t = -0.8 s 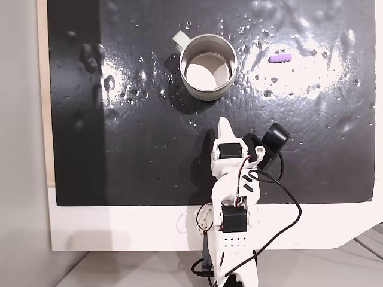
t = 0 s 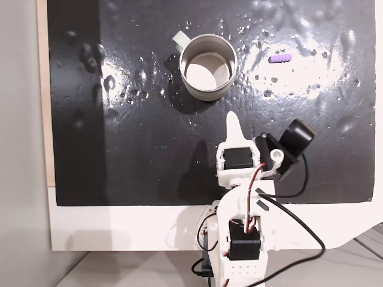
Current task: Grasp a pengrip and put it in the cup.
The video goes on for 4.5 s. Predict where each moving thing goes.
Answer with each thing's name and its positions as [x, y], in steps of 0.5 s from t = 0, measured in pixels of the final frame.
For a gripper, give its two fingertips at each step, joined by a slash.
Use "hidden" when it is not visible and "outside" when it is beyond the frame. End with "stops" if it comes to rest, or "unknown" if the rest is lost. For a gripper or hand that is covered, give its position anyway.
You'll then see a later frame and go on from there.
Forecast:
gripper: [236, 112]/[236, 112] [281, 83]/[281, 81] [297, 63]/[301, 32] [299, 58]/[301, 32] [289, 63]/[289, 41] [281, 62]/[281, 51] [287, 62]/[287, 61] [327, 49]/[327, 48] [248, 48]/[248, 47] [202, 66]/[202, 65]

